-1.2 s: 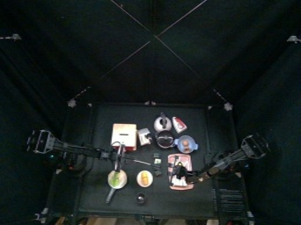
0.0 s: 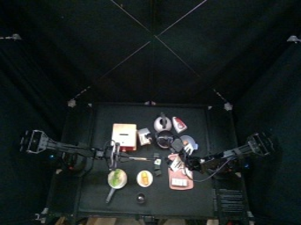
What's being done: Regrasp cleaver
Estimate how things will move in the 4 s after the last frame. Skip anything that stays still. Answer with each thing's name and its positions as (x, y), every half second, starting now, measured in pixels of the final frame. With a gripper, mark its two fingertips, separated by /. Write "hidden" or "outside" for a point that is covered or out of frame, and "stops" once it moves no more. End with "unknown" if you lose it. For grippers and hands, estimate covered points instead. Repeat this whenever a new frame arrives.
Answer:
cleaver with black handle: (141, 159) (141, 159) (140, 159) (141, 159) (141, 159) (141, 159) (142, 160) (143, 164) (143, 167)
robot's left gripper: (133, 156)/(132, 160) (132, 156)/(132, 160) (132, 156)/(131, 160) (133, 156)/(132, 160) (133, 156)/(132, 160) (133, 156)/(132, 160) (133, 156)/(132, 160) (133, 160)/(133, 163) (136, 164)/(136, 168)
robot's right gripper: (164, 157)/(172, 148) (160, 155)/(164, 144) (163, 159)/(164, 147) (155, 162)/(156, 150) (153, 164)/(153, 152) (152, 163)/(152, 153) (151, 160)/(152, 157) (152, 164)/(152, 161) (153, 169)/(153, 166)

